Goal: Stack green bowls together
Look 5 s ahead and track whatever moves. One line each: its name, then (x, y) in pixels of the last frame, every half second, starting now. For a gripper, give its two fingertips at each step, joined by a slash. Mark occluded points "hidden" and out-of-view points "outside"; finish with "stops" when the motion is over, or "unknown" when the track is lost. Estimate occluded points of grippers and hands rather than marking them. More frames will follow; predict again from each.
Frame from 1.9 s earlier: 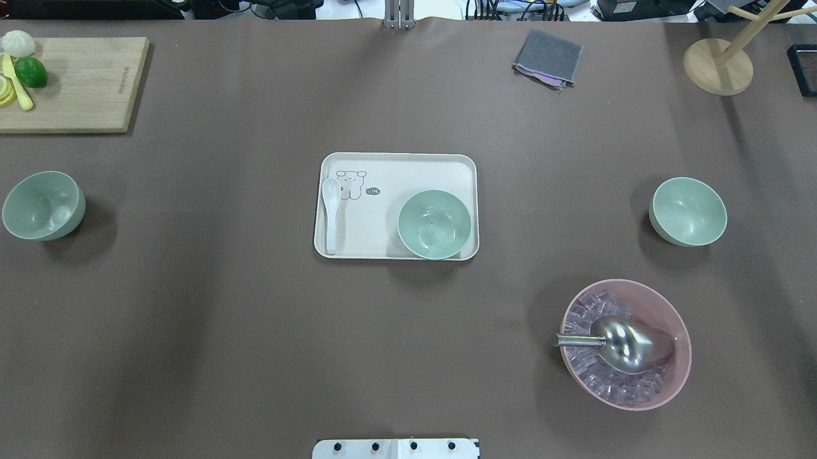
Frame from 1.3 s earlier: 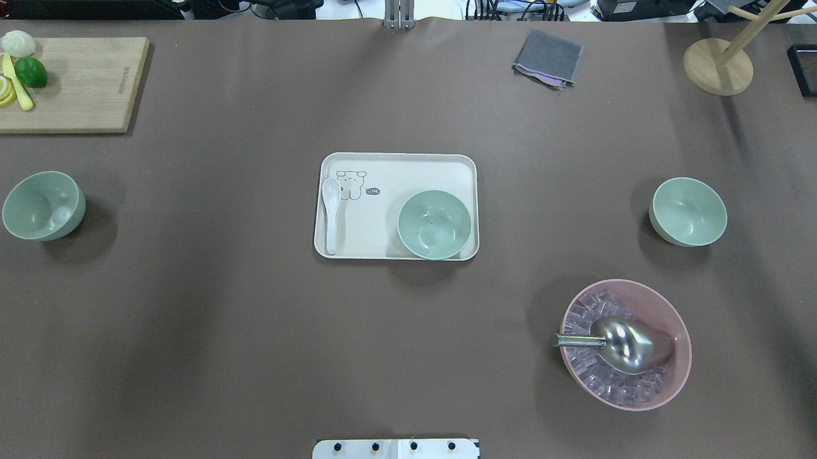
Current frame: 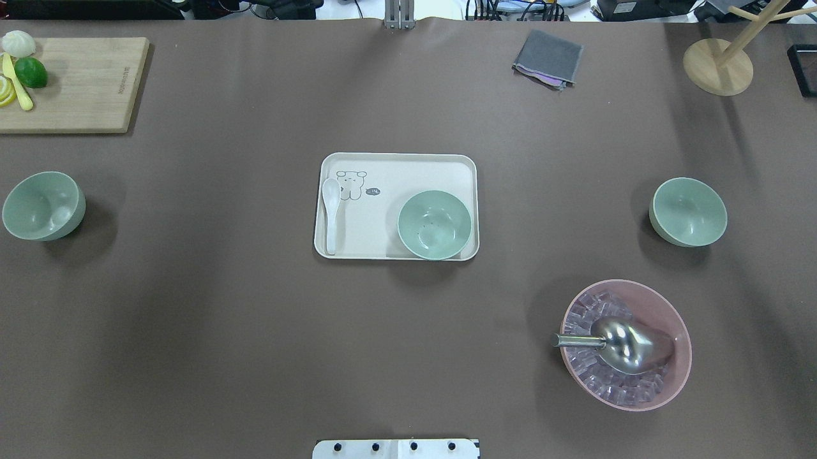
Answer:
green bowl: (43, 205) (43, 205) (43, 205) (43, 205) (42, 208) (46, 205) (99, 178) (214, 170) (354, 187) (418, 204) (442, 213)
robot's left gripper: outside outside outside outside/(12, 203) outside/(16, 206) (12, 198)/(13, 198) (44, 174)/(46, 175) (165, 166)/(167, 166) (307, 197)/(309, 196) (394, 212)/(396, 211) (405, 222)/(407, 221)
robot's right gripper: outside (786, 201)/outside (757, 202)/(807, 199) (752, 203)/(802, 200) stops

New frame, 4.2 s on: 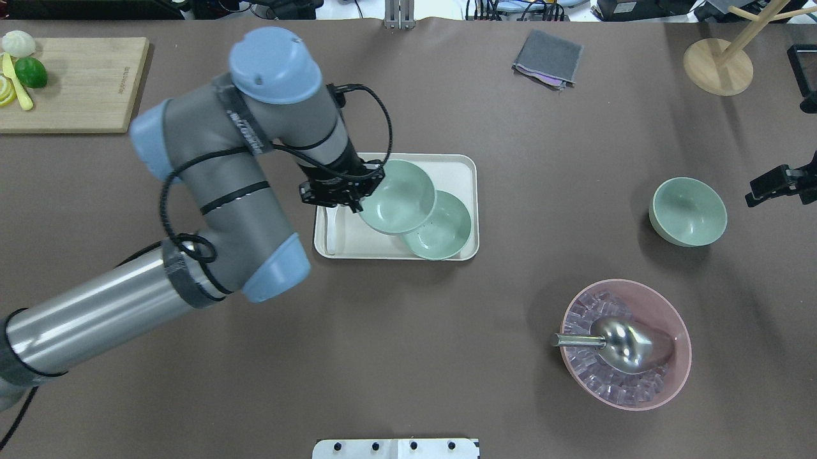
green bowl: (396, 196) (431, 208) (441, 214) stops
robot's left gripper: (347, 205)/(349, 204) (403, 216)/(405, 216) (404, 223)/(406, 223) (401, 226)/(403, 225) (400, 227)/(402, 227) (402, 228)/(404, 228) (401, 229)/(403, 228) (401, 229)/(403, 228) (401, 229)/(403, 228) (391, 230)/(416, 221) (324, 216)/(372, 198)

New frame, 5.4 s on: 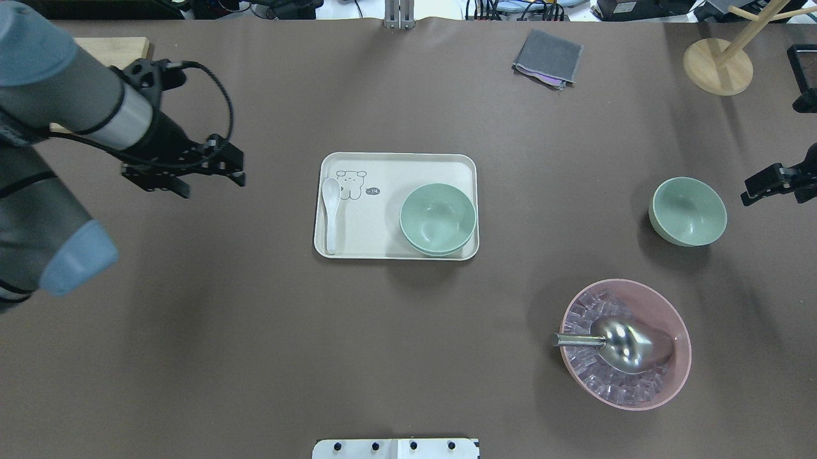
green bowl: (688, 212) (688, 212) (688, 212) (688, 212) (688, 212) (689, 212) (688, 210) (681, 199) (655, 169) (599, 121) (467, 141)
robot's left gripper: (201, 193)/(251, 182) (8, 167)/(59, 173) outside/(3, 179) outside/(2, 181) outside/(2, 181) outside/(2, 181) outside/(2, 181) outside outside outside outside
robot's right gripper: (745, 200)/(795, 197) (734, 201)/(782, 198) (715, 206)/(751, 205) (712, 211)/(736, 210) (714, 213)/(733, 212) (716, 216)/(732, 216) (720, 216)/(726, 216) (711, 198)/(713, 198) (690, 150)/(692, 150) (619, 123)/(621, 124) (513, 151)/(515, 152)

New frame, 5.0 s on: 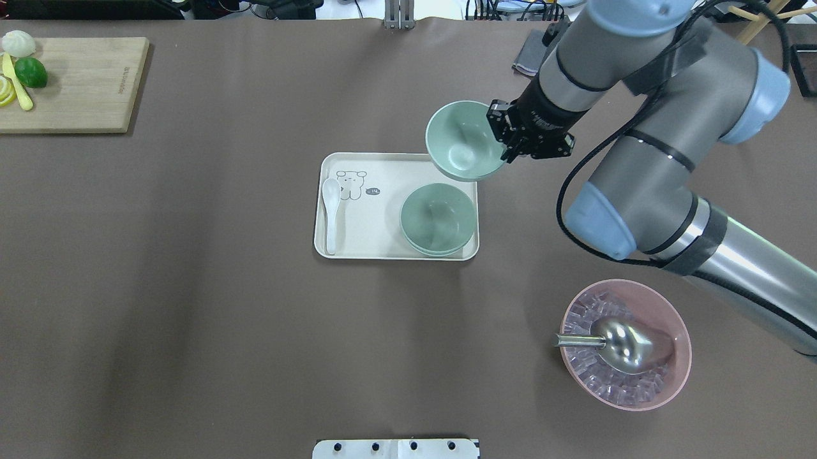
green bowl: (467, 140) (452, 177) (438, 211) stops
robot's right gripper: (515, 150)/(517, 151) (474, 201)/(476, 202) (475, 220)/(477, 221) (477, 225)/(479, 226) (476, 226)/(478, 227) (474, 225)/(476, 226) (473, 225)/(474, 226) (474, 226)/(476, 227) (469, 214)/(487, 220) (490, 166)/(540, 178) (603, 128)/(656, 130)

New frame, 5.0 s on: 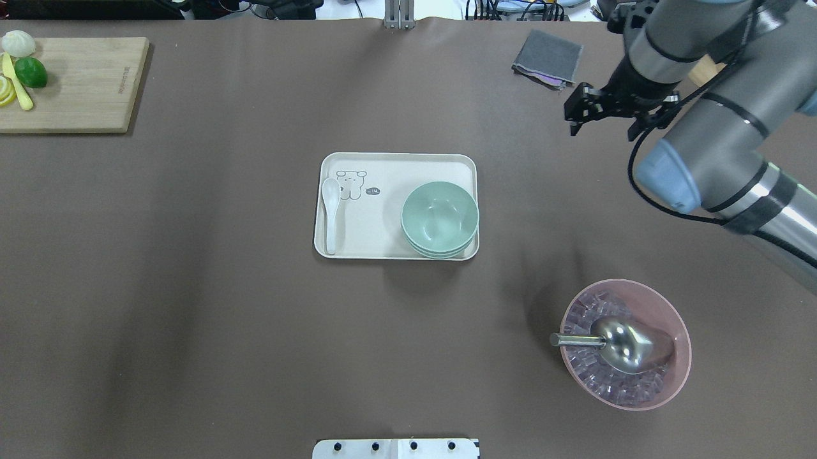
robot's right gripper: (600, 127)/(652, 130) (746, 151)/(799, 144) outside outside stops

